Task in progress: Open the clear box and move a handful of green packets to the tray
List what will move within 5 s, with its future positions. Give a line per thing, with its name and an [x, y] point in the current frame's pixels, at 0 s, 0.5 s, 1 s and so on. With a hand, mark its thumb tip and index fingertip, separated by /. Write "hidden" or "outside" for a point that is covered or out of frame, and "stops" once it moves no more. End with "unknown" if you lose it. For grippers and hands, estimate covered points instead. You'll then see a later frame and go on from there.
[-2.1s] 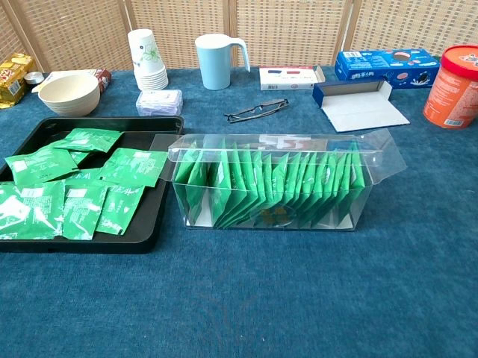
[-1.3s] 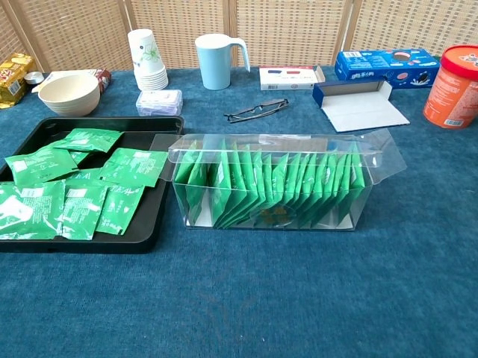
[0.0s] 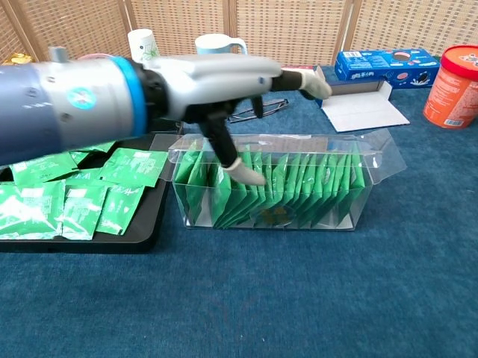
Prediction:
clear plastic box with hinged lid: [273, 181] [273, 181] [273, 179] [273, 171] [273, 162] [273, 158] [275, 155] [278, 153] [276, 149] stops
handful of green tea packets: [239, 185] [239, 185] [239, 185] [239, 185] [239, 185] [239, 185] [241, 186] [244, 184] [246, 182] stops
five-fingered robot hand: [264, 181]/[329, 95] [276, 181]/[325, 113] [272, 159]/[301, 126] [269, 122]/[287, 105] [284, 92]/[283, 95] [284, 80]/[270, 103] [291, 78]/[270, 105] [295, 78]/[281, 101] [290, 66]/[277, 88] [291, 63]/[268, 98] [299, 64]/[273, 102]

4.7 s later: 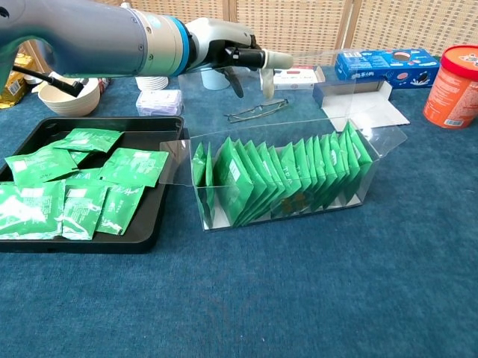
clear plastic box with hinged lid: [276, 148] [281, 151] [279, 151] [273, 146] [265, 144] [264, 150] stops
five-fingered robot hand: [292, 61]/[269, 97] [303, 66]/[276, 105] [298, 65]/[273, 105] [286, 56]/[273, 85] [266, 56]/[255, 69] [234, 83]/[235, 62] [220, 90]/[235, 40] [223, 85]/[252, 31] [210, 128]/[258, 90] [226, 149]/[275, 123] [237, 167]/[275, 148]

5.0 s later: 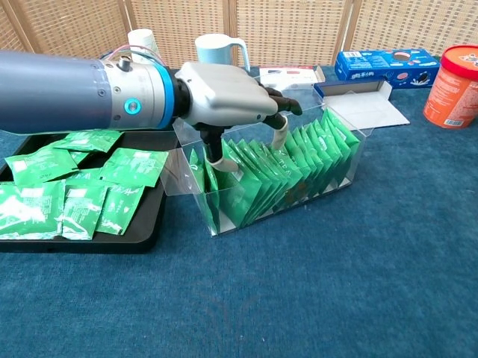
handful of green tea packets: [247, 181] [241, 181] [235, 181] [230, 181] [228, 169] [249, 122] [203, 46] [119, 102] [62, 147] [95, 154] [105, 159]
five-fingered robot hand: [237, 167]/[275, 148] [227, 171]/[258, 155] [222, 172]/[246, 158] [222, 169]/[235, 157] [226, 154]/[229, 145] [229, 103]/[232, 91] [169, 40]/[174, 22] [87, 93]/[90, 80] [24, 134]/[32, 116] [29, 128]/[61, 86] outside

